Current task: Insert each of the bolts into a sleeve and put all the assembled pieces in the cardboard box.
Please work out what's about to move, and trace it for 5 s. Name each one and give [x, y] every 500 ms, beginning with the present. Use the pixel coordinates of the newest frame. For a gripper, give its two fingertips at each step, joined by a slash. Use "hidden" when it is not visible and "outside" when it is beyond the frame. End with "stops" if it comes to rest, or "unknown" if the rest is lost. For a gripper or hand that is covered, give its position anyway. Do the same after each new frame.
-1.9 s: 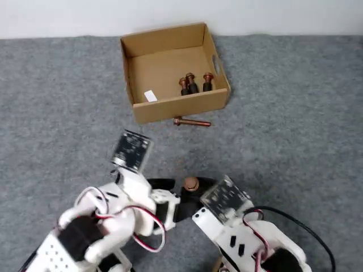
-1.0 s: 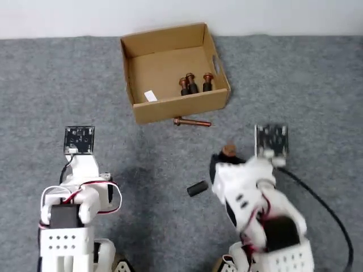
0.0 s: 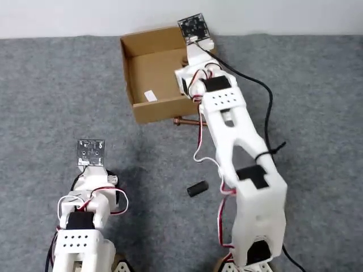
copper bolt: [189, 67] hidden hidden hidden [201, 81] stops
black sleeve: [197, 189] [197, 189] [197, 189] [197, 189] [197, 189] [197, 189] [196, 181] [194, 172] [193, 164] [198, 160] [200, 159]
copper bolt in black sleeve: hidden [184, 90] [162, 93] [166, 92] [171, 91] stops
right gripper: [187, 75]/[197, 72] [195, 87]/[205, 84] [191, 86]/[207, 80] [183, 116]/[200, 114] [191, 158]/[209, 155] [180, 184]/[201, 177] [182, 176]/[200, 171] [183, 168]/[199, 164] [185, 159]/[199, 157] [191, 156]/[204, 153] [194, 157]/[205, 154]

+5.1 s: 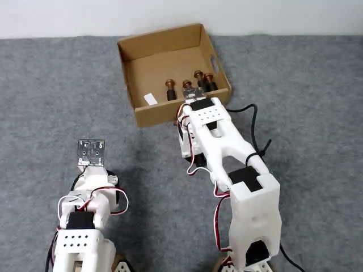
black sleeve: [200, 159] [199, 157] [214, 144] [265, 177] [267, 177] [269, 177] stops
left gripper: [102, 177]/[108, 176] [102, 177]/[108, 176] [102, 177]/[108, 176] [114, 160]/[120, 160] [137, 138]/[145, 138] [166, 116]/[175, 115] [184, 114]/[198, 110] [185, 117]/[200, 113] [177, 120]/[190, 118] [174, 124]/[184, 123] [180, 123]/[191, 121]
right gripper: [193, 158]/[205, 155] [192, 156]/[204, 154] [209, 139]/[221, 141] [251, 165]/[264, 168] [258, 176]/[273, 180] [260, 176]/[276, 181] stops

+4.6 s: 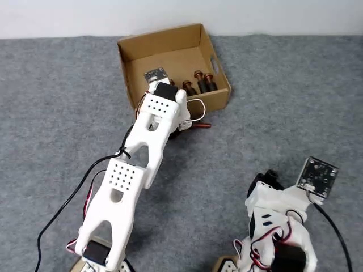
copper bolt: [192, 125] [198, 123] [204, 122] [205, 121] [205, 121] hidden [196, 141] [196, 141] [196, 141] [195, 138] [194, 134]
left gripper: [174, 125]/[183, 124] [182, 122]/[193, 120] [190, 120]/[204, 117] [188, 120]/[201, 118] [183, 121]/[193, 120] [172, 122]/[181, 121] [166, 129]/[175, 129] [174, 131]/[188, 131] [182, 134]/[201, 134] [187, 132]/[203, 132] [190, 129]/[198, 129]

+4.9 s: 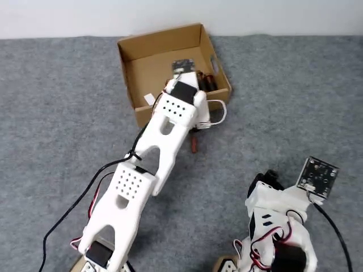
copper bolt: [194, 134] [192, 134] [191, 135] [182, 137] [183, 162] [183, 167] [183, 168] [184, 168] [184, 167] [185, 168] [185, 170]
black sleeve: [270, 177] [250, 178] [230, 179] [204, 189] [192, 197] [190, 199] [190, 199] [189, 199] [190, 196] [193, 194] [193, 193]
left gripper: [190, 129]/[198, 129] [189, 130]/[197, 130] [187, 131]/[197, 131] [177, 127]/[187, 128] [177, 153]/[187, 155] [177, 159]/[187, 161] [177, 160]/[188, 162] [177, 160]/[188, 161] [177, 158]/[188, 160] [177, 160]/[188, 161] [178, 164]/[189, 166]
right gripper: [260, 176]/[277, 181] [241, 178]/[256, 180] [221, 180]/[236, 180] [196, 192]/[210, 188] [185, 199]/[198, 190] [182, 200]/[195, 191] [182, 200]/[195, 192] [181, 200]/[194, 191] [183, 196]/[196, 187] [186, 193]/[199, 185] [186, 193]/[199, 184]

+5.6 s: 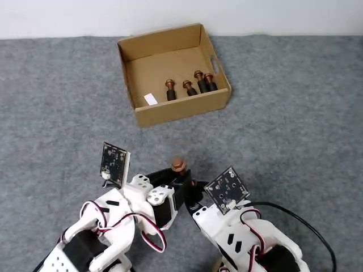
copper bolt: [185, 173] [190, 181] [192, 161] [193, 125] [194, 88] hidden hidden hidden hidden [186, 88] [186, 88]
black sleeve: [194, 192] [193, 190] [193, 168] [192, 131] [192, 94] hidden hidden hidden hidden [187, 92] [187, 92]
left gripper: [179, 169]/[189, 171] [175, 173]/[199, 182] [157, 174]/[181, 183] [131, 173]/[146, 177] [104, 172]/[110, 171] stops
right gripper: [186, 193]/[199, 184] [186, 191]/[199, 181] [186, 168]/[200, 160] [186, 131]/[200, 125] [185, 94]/[200, 91] [178, 79]/[191, 75] [176, 92]/[187, 87] [177, 89]/[190, 82] [199, 94]/[215, 89] [242, 123]/[258, 122] [257, 161]/[270, 161]

